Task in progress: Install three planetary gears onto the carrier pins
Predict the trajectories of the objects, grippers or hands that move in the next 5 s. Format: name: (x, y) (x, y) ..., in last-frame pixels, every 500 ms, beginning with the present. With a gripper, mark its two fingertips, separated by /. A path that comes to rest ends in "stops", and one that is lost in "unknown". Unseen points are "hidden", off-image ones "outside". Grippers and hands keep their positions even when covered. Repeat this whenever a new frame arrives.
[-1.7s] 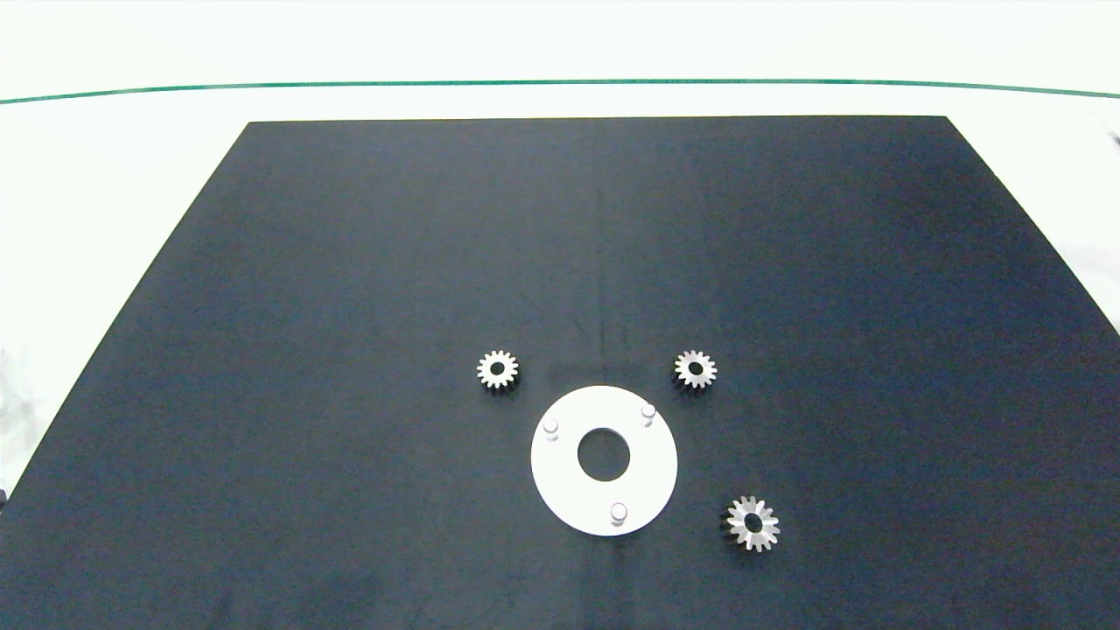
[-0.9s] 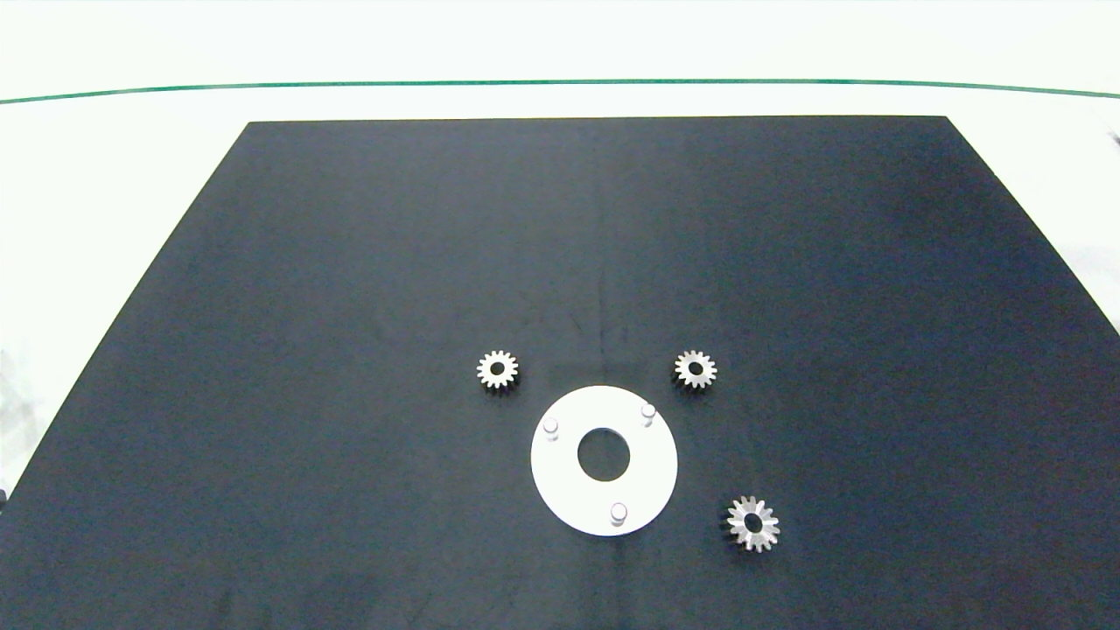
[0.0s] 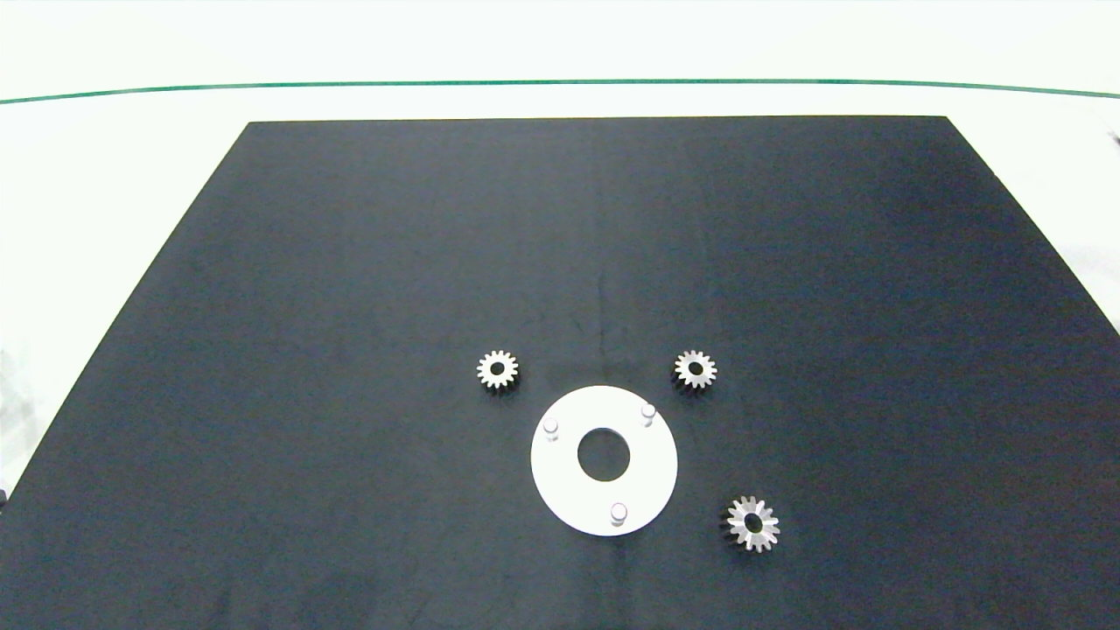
robot's left gripper: outside outside outside outside outside/(94, 497) outside/(122, 498) outside/(90, 492) outside/(86, 497) outside/(78, 499) stops
robot's right gripper: outside outside outside outside (1054, 521)/outside (899, 518)/(965, 422) (798, 547)/(854, 446) (757, 582)/(808, 476) (740, 572)/(792, 474) (747, 581)/(798, 484) (750, 580)/(801, 483)

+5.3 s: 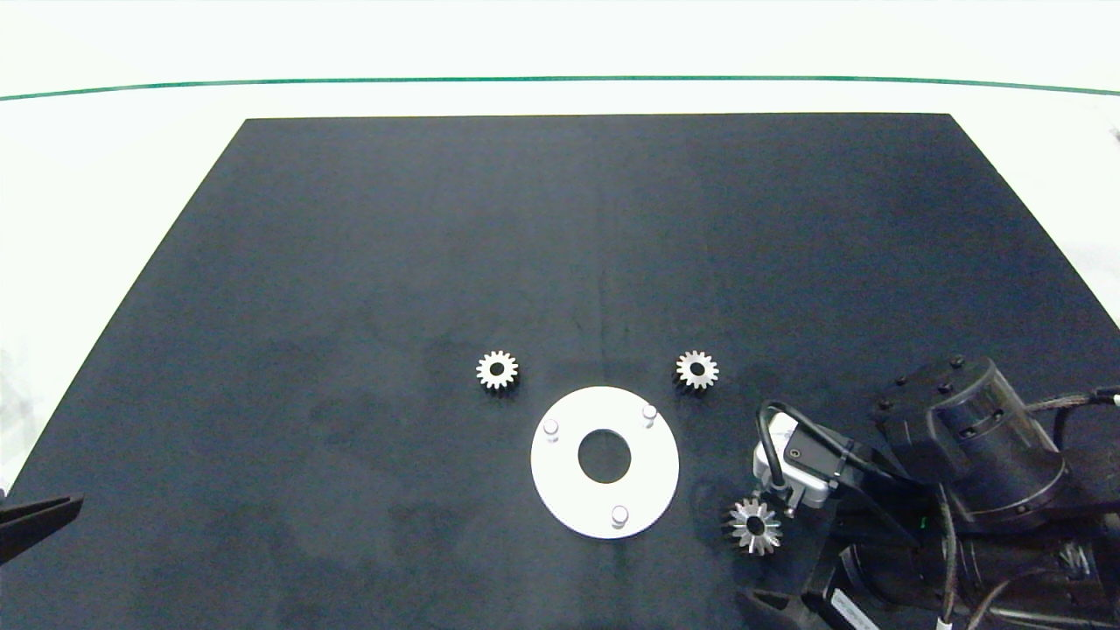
small silver gear: (753, 527) (753, 527) (753, 527) (753, 527) (753, 527) (753, 527) (753, 527) (746, 527) (721, 485) (650, 492) (628, 518)
robot's left gripper: outside/(70, 504) outside/(67, 505) outside/(66, 512) outside/(65, 514) outside/(62, 513) outside/(62, 513) outside/(62, 513) outside/(59, 513) outside/(54, 514) outside/(47, 517) outside/(43, 518)
robot's right gripper: (755, 579)/(807, 481) (751, 575)/(802, 480) (728, 553)/(781, 463) (730, 557)/(778, 470) (736, 553)/(776, 480) (739, 548)/(772, 488) (741, 538)/(765, 494) (739, 536)/(755, 505) (716, 489)/(727, 469) (642, 492)/(654, 471) (622, 519)/(633, 498)

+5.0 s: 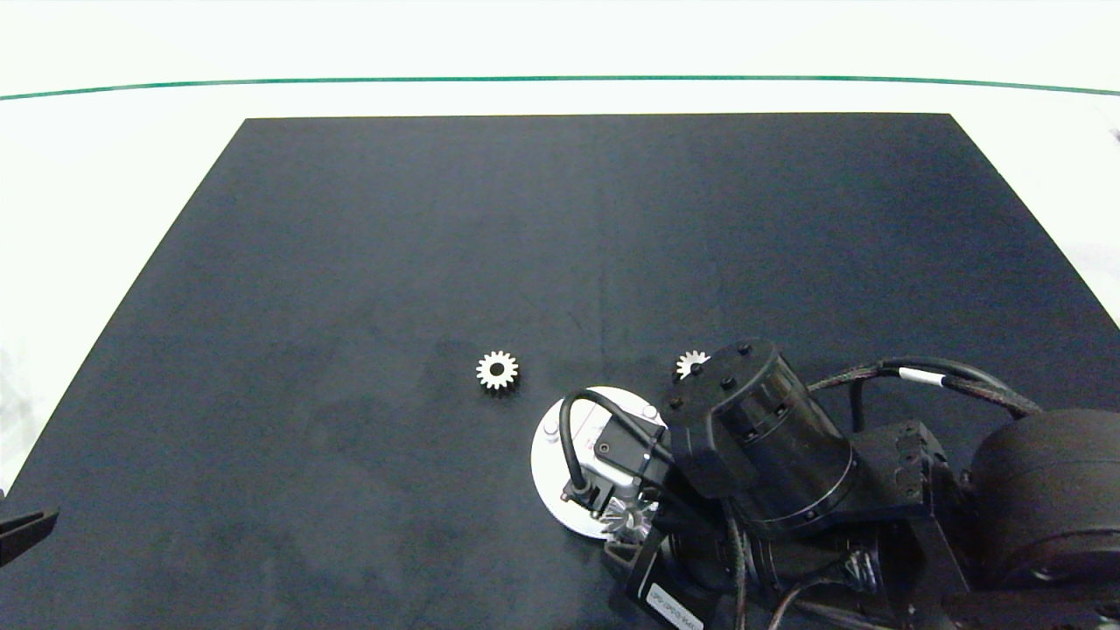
robot's left gripper: outside/(43, 518) outside/(39, 519) outside/(37, 517) outside/(32, 516) outside/(33, 517) outside/(32, 517) outside/(27, 514) outside outside/(83, 399) (159, 307)/(263, 360) (336, 303)/(412, 356)
robot's right gripper: (622, 519)/(633, 498) (613, 508)/(625, 487) (619, 513)/(630, 492) (620, 514)/(631, 493) (618, 517)/(629, 496) (598, 562)/(654, 456) (603, 559)/(661, 453) (662, 539)/(729, 432) (789, 535)/(870, 437) (840, 536)/(923, 433) (852, 535)/(935, 429)

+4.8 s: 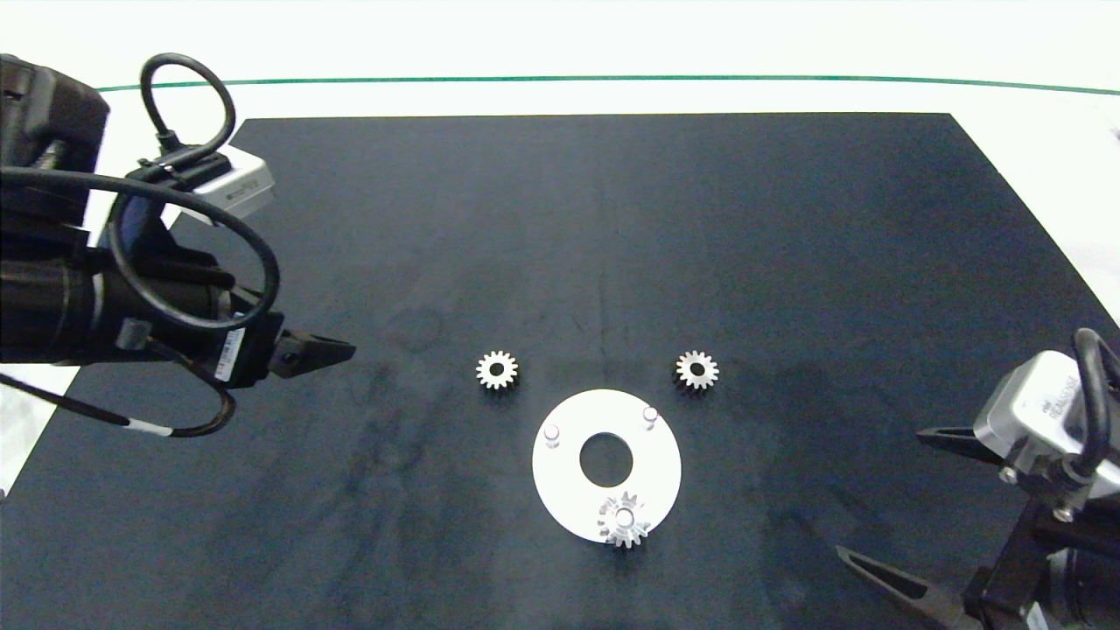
robot's left gripper: (271, 298)/(356, 348) (376, 323)/(446, 379) (439, 323)/(507, 388) (474, 325)/(534, 388) (474, 328)/(532, 386) (476, 341)/(523, 389) (480, 352)/(519, 391) (488, 351)/(518, 381) (489, 363)/(510, 384) (485, 366)/(497, 378) (482, 365)/(495, 377)
robot's right gripper: (847, 536)/(930, 431) (861, 533)/(944, 425) (875, 532)/(958, 421) (885, 535)/(967, 419) stops

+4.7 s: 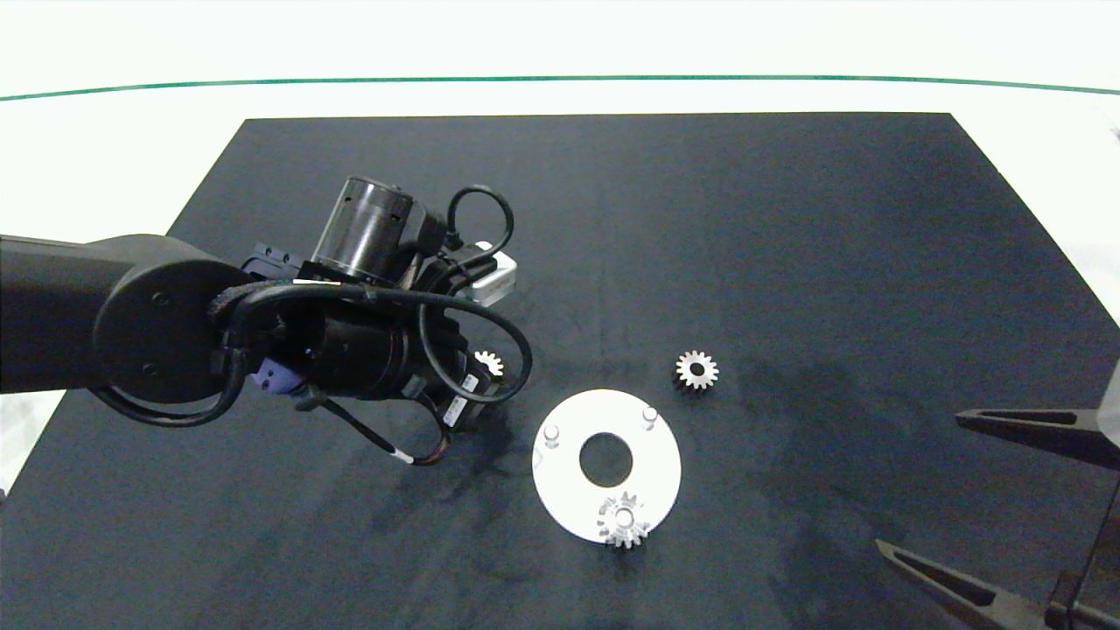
small silver gear: (483, 369) (510, 380) (534, 393) (534, 411) (536, 417) (545, 420) (554, 421) (558, 422) (554, 420) stops
robot's left gripper: (478, 367)/(490, 379) (504, 374)/(518, 387) (532, 393)/(546, 407) (530, 406)/(543, 422) (532, 413)/(545, 428) (541, 412)/(554, 428) (551, 418)/(564, 434) (553, 420)/(565, 437) (550, 418)/(562, 434) stops
robot's right gripper: (885, 528)/(968, 412) (888, 532)/(970, 413) (913, 541)/(992, 408) (917, 540)/(997, 408) (917, 540)/(997, 408) (916, 542)/(995, 408) (915, 542)/(994, 408) (914, 547)/(991, 411) (913, 549)/(990, 412) stops

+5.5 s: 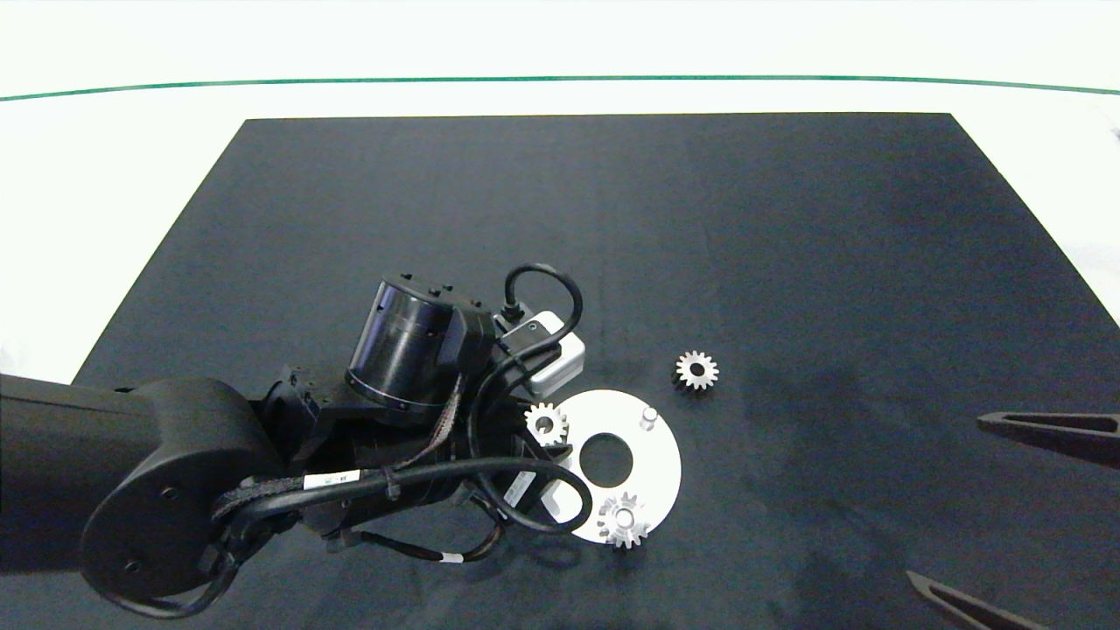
robot's left gripper: (542, 421)/(554, 437) (546, 418)/(559, 434) (521, 394)/(585, 476) (520, 382)/(589, 461) (292, 303)/(381, 349) (95, 328)/(222, 346) (24, 339)/(168, 364) outside/(144, 373) outside/(148, 379) stops
robot's right gripper: (915, 557)/(990, 416) (915, 557)/(990, 416) (916, 558)/(991, 416) (916, 556)/(992, 415) (915, 516)/(999, 394) (835, 435)/(924, 360) (786, 402)/(876, 346) (746, 380)/(828, 337) (722, 377)/(799, 337) (699, 380)/(774, 340) (674, 376)/(746, 335)

